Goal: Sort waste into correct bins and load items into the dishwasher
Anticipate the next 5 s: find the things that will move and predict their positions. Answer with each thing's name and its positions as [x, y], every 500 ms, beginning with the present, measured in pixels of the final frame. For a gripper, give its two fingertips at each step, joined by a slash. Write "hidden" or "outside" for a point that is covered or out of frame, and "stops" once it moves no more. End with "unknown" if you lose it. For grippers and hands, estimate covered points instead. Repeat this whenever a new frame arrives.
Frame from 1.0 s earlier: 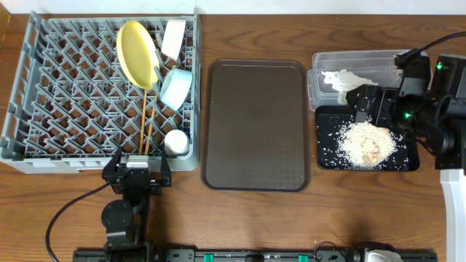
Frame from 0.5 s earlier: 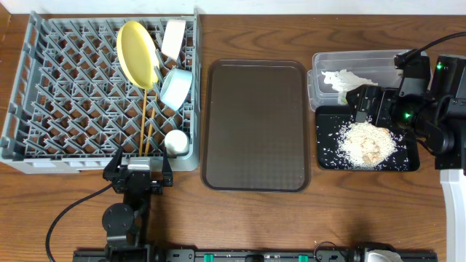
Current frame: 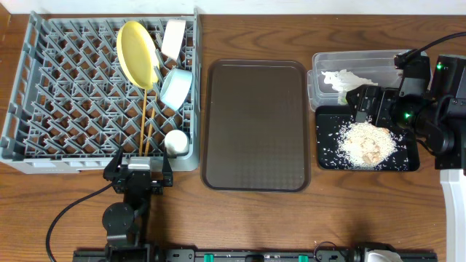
robot's right gripper: [350, 89]/[389, 94] [355, 82]/[396, 86] [350, 86]/[393, 80] [337, 141]/[378, 134] [334, 154]/[374, 146] [336, 152]/[377, 145] stops

